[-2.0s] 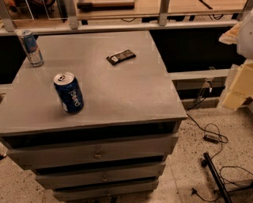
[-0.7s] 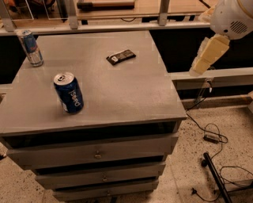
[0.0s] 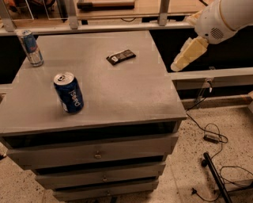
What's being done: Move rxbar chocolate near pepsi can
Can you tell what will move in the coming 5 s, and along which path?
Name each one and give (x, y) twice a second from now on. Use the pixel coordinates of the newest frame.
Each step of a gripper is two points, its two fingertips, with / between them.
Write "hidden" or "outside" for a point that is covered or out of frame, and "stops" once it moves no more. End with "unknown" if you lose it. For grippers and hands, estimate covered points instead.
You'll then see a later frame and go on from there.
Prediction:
dark chocolate rxbar: (121, 57) (121, 57) (121, 57) (121, 57) (121, 57) (121, 57) (121, 57) (121, 57) (121, 57) (119, 57) (115, 57)
robot gripper with yellow fingers: (173, 69)/(186, 19) (164, 55)/(182, 11) (150, 47)/(169, 9) (137, 45)/(155, 13) (131, 49)/(149, 21) (125, 58)/(141, 29) (121, 64)/(136, 36) (121, 67)/(135, 39) (121, 67)/(135, 40) (121, 64)/(131, 43) (121, 58)/(125, 50)

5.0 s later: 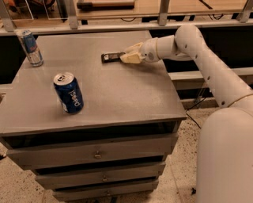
dark chocolate rxbar: (115, 57) (114, 57) (114, 57) (113, 57) (113, 57) (113, 57) (113, 57) (113, 57) (113, 57) (111, 55) (106, 51)
robot gripper with yellow fingers: (121, 58)/(125, 50) (120, 58)/(124, 50) (119, 58)/(123, 50) (119, 57)/(122, 50) (119, 57)/(122, 50) (119, 57)/(122, 50) (119, 57)/(122, 50) (119, 57)/(122, 50) (119, 57)/(122, 50) (117, 56)/(120, 49) (113, 51)/(114, 43)

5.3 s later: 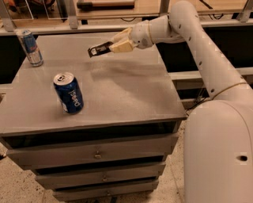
dark chocolate rxbar: (102, 49) (98, 54) (94, 59) (90, 66) (90, 72) (89, 76) (90, 80) (92, 84) (94, 87) stops
robot gripper with yellow fingers: (110, 48)/(110, 40) (107, 52)/(106, 44) (103, 57)/(102, 47) (99, 63)/(98, 53) (98, 69)/(97, 59) (97, 74)/(95, 64) (99, 80)/(97, 62) (104, 87)/(100, 57) (108, 94)/(102, 52) (111, 91)/(106, 49) (114, 89)/(110, 46)

